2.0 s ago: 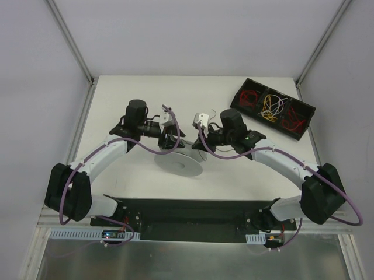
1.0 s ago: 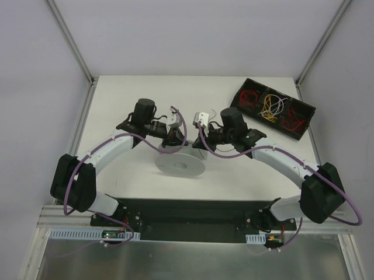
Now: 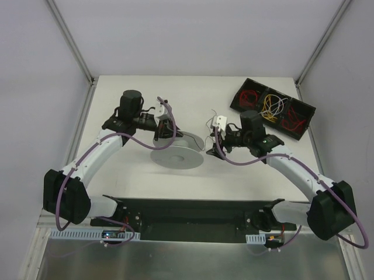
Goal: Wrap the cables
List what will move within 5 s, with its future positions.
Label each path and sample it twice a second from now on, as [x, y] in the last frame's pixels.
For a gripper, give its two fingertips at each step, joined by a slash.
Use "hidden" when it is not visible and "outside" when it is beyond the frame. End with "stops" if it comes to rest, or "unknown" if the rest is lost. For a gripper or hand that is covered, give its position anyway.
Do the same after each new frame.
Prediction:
white perforated spool: [178, 150] [178, 145] [175, 140] [170, 134] [170, 127] [171, 106] [173, 95] [171, 102] [176, 110] [179, 118] [181, 124]
thin dark cable: [209, 136] [208, 136] [206, 134] [205, 132] [205, 131] [204, 131] [193, 134] [195, 127] [196, 125] [201, 127] [206, 128]
robot's left gripper: [184, 132]/[184, 134] [183, 126]/[183, 127] [179, 123]/[179, 125] [174, 115]/[174, 116] [171, 108]/[171, 109] [165, 85]/[166, 85] [158, 79]/[159, 79] [154, 88]/[155, 87] [160, 98]/[161, 98] [167, 104]/[168, 104] [172, 108]/[173, 107]
robot's right gripper: [206, 152]/[210, 136] [201, 156]/[203, 139] [198, 145]/[200, 133] [203, 135]/[203, 135] [206, 135]/[206, 135] [203, 131]/[203, 131] [184, 131]/[184, 131] [183, 123]/[183, 122] [186, 118]/[187, 118] [195, 99]/[196, 97] [197, 102]/[203, 88]

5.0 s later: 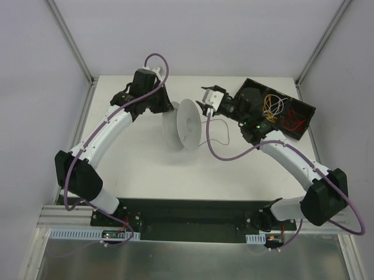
white perforated spool: [182, 125] [177, 122] [174, 118] [171, 110] [167, 100] [168, 102] [178, 125] [175, 124] [173, 122] [173, 113] [171, 101]
thin dark cable: [206, 128] [204, 128] [203, 127] [203, 126] [198, 127] [188, 125] [211, 147] [211, 147] [211, 146] [211, 140] [210, 130]
robot's left gripper: [172, 108]/[173, 108] [166, 105]/[167, 105] [166, 103]/[167, 102] [160, 94]/[161, 94] [152, 84]/[153, 83] [154, 88]/[155, 87] [170, 108]/[171, 108] [162, 104]/[163, 104] [163, 104]/[165, 104] [167, 99]/[168, 99] [163, 77]/[164, 77]
robot's right gripper: [196, 100]/[201, 88] [220, 130]/[225, 116] [207, 139]/[213, 129] [210, 137]/[212, 134] [215, 142]/[215, 142] [199, 126]/[199, 126] [184, 83]/[184, 83] [222, 120]/[227, 104] [231, 143]/[239, 135] [227, 142]/[233, 139] [221, 127]/[221, 127]

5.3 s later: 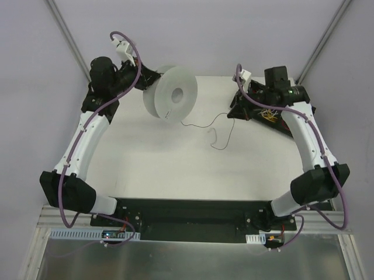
white perforated spool: [170, 94] [175, 96] [180, 107] [185, 118] [187, 107] [186, 84] [184, 63] [179, 57] [170, 60] [179, 102] [185, 110]
thin dark cable: [210, 124] [194, 127] [184, 124] [195, 106] [201, 104] [204, 106] [207, 96] [203, 91] [196, 90] [187, 114] [193, 112]
robot's left gripper: [158, 72]/[159, 73] [158, 72]/[159, 72] [169, 90]/[170, 90] [175, 105]/[176, 105] [173, 86]/[174, 86] [169, 66]/[169, 65] [163, 46]/[164, 46] [157, 41]/[157, 40] [148, 52]/[149, 51] [164, 87]/[165, 87] [180, 114]/[181, 114]
robot's right gripper: [228, 116]/[228, 116] [205, 127]/[205, 127] [190, 96]/[190, 96] [197, 71]/[197, 71] [220, 87]/[220, 87] [213, 108]/[214, 105] [212, 110]/[225, 99] [213, 111]/[225, 103] [210, 113]/[210, 113] [194, 128]/[194, 128] [199, 95]/[199, 95]

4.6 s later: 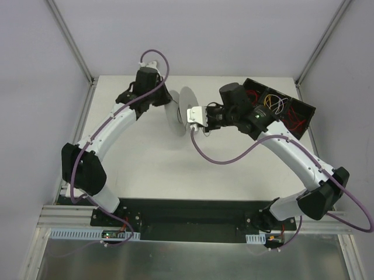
white perforated spool: [182, 111] [186, 109] [189, 106] [186, 94] [187, 82] [187, 78] [187, 77] [185, 75] [190, 87] [193, 110] [192, 119]
thin dark cable: [187, 117] [194, 111] [199, 105] [191, 97] [189, 88] [189, 84] [188, 83] [188, 83] [189, 95] [190, 110] [191, 114]
robot's left gripper: [170, 98]/[171, 97] [182, 115]/[183, 115] [177, 92]/[178, 92] [169, 69]/[169, 69] [166, 63]/[166, 63] [166, 62]/[166, 62] [166, 62]/[166, 62] [165, 62]/[165, 62] [169, 77]/[169, 76] [184, 95]/[185, 95] [186, 106]/[187, 107]
robot's right gripper: [196, 120]/[196, 120] [203, 92]/[203, 92] [215, 105]/[215, 105] [220, 114]/[223, 108] [220, 118]/[228, 105] [210, 123]/[215, 107] [208, 111]/[210, 103] [206, 111]/[206, 110] [191, 129]/[191, 129] [186, 114]/[186, 114] [203, 95]/[203, 95]

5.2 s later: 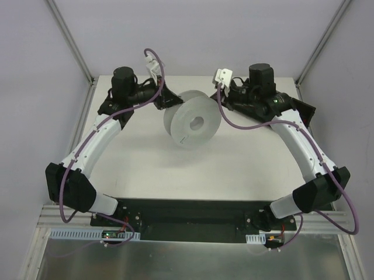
white perforated spool: [192, 119] [190, 116] [189, 115] [186, 113] [179, 117] [181, 125] [182, 98] [182, 89] [182, 88] [182, 87] [176, 91]
thin dark cable: [192, 114] [191, 112] [190, 112] [186, 110] [179, 118] [181, 127] [183, 101] [183, 92] [183, 91] [183, 90] [178, 95]
robot's left gripper: [182, 99]/[183, 99] [181, 90]/[181, 90] [180, 91]/[180, 91] [176, 92]/[176, 91] [171, 96]/[171, 96] [174, 102]/[175, 102] [167, 77]/[167, 77] [164, 72]/[165, 71] [164, 71]/[164, 71] [163, 72]/[164, 71] [158, 77]/[158, 76]
robot's right gripper: [210, 99]/[210, 99] [209, 107]/[209, 107] [207, 106]/[207, 106] [205, 101]/[205, 101] [219, 99]/[219, 99] [217, 110]/[224, 102] [213, 121]/[223, 113] [201, 122]/[212, 113] [200, 122]/[208, 114] [202, 119]/[202, 118] [197, 128]/[197, 128]

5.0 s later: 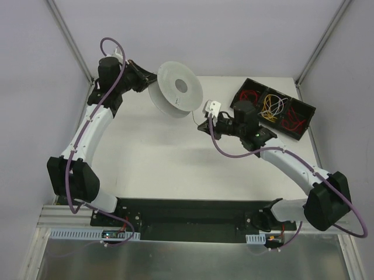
white perforated spool: [176, 89] [178, 108] [176, 112] [176, 117] [174, 123] [172, 119] [176, 116] [177, 110] [178, 104] [178, 101] [177, 100]
thin dark cable: [178, 94] [175, 111] [172, 113] [172, 116] [172, 121] [172, 117] [176, 114] [177, 109] [179, 103] [178, 101] [177, 100]
robot's left gripper: [158, 76]/[158, 76] [163, 95]/[164, 94] [161, 98]/[161, 98] [161, 102]/[162, 102] [165, 105]/[166, 105] [171, 98]/[172, 99] [179, 102]/[180, 103] [185, 101]/[186, 102] stops
robot's right gripper: [198, 128]/[198, 128] [184, 119]/[184, 119] [183, 128]/[183, 128] [174, 113]/[174, 113] [180, 109]/[180, 109] [183, 111]/[183, 111] [187, 110]/[187, 110] [192, 101]/[192, 101] [193, 100]/[193, 100] [188, 96]/[188, 96] [189, 98]/[189, 98]

